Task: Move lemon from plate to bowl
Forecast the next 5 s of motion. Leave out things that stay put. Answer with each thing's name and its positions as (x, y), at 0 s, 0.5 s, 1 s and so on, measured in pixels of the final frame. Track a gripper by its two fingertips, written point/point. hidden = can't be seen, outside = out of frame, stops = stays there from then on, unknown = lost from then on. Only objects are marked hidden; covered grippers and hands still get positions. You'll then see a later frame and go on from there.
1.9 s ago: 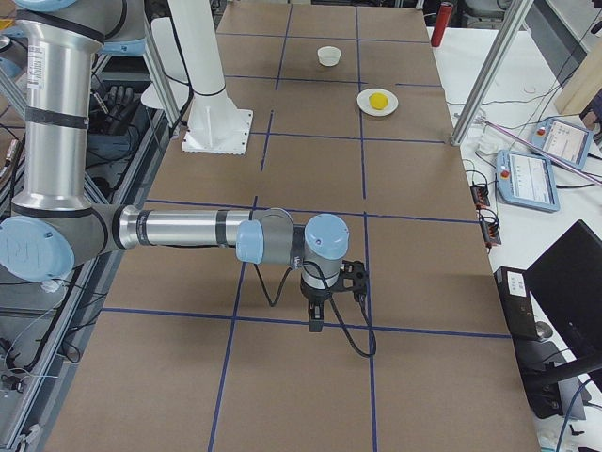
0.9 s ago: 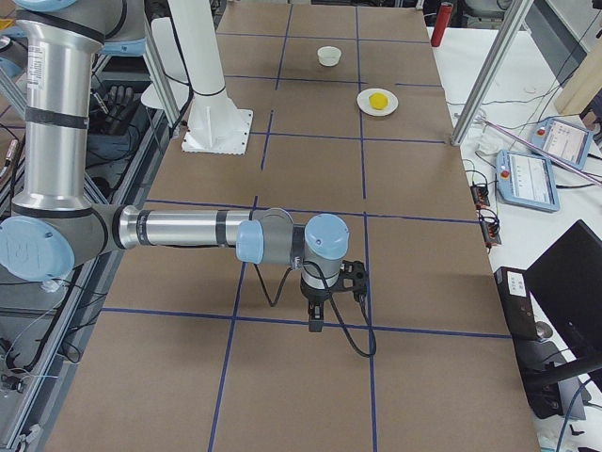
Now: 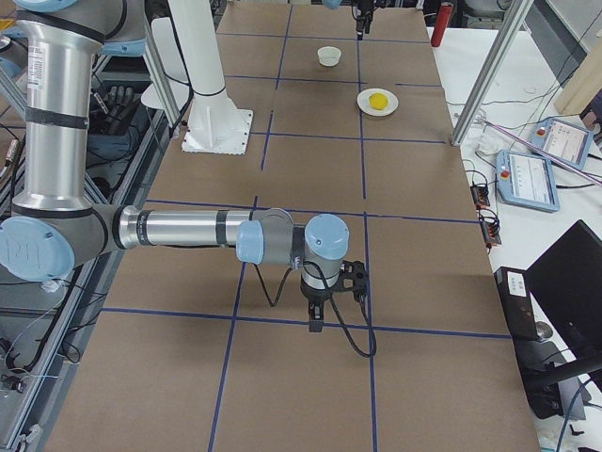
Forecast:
yellow lemon: (378, 101) (378, 101) (378, 101) (378, 101) (378, 101) (378, 101) (379, 101) (379, 100) (369, 84) (360, 68) (349, 52)
right gripper: (359, 40)/(367, 33) (372, 66)/(382, 57) (373, 79)/(382, 70) (372, 91)/(381, 82) (372, 100)/(381, 92) (373, 103)/(382, 94) (374, 104)/(383, 96) (375, 104)/(383, 96) (366, 88)/(373, 80) (357, 72)/(363, 64) (347, 57)/(352, 49)

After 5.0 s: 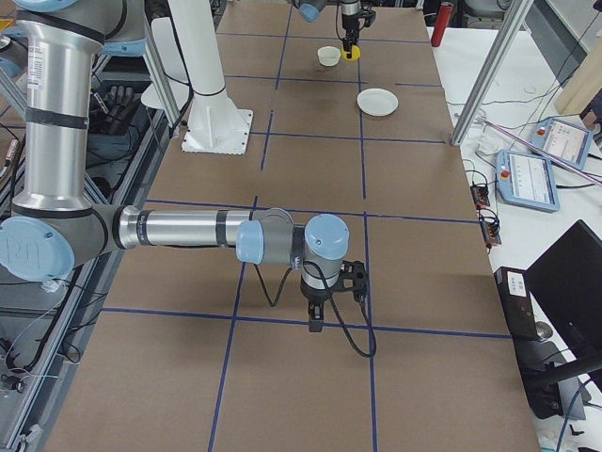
yellow lemon: (351, 53) (330, 45) (328, 48) (328, 51) stops
right gripper: (349, 57)/(354, 50) (328, 50)/(332, 42) (326, 52)/(330, 45) (327, 54)/(330, 47) (328, 56)/(331, 48) (328, 57)/(332, 49) outside outside outside outside outside

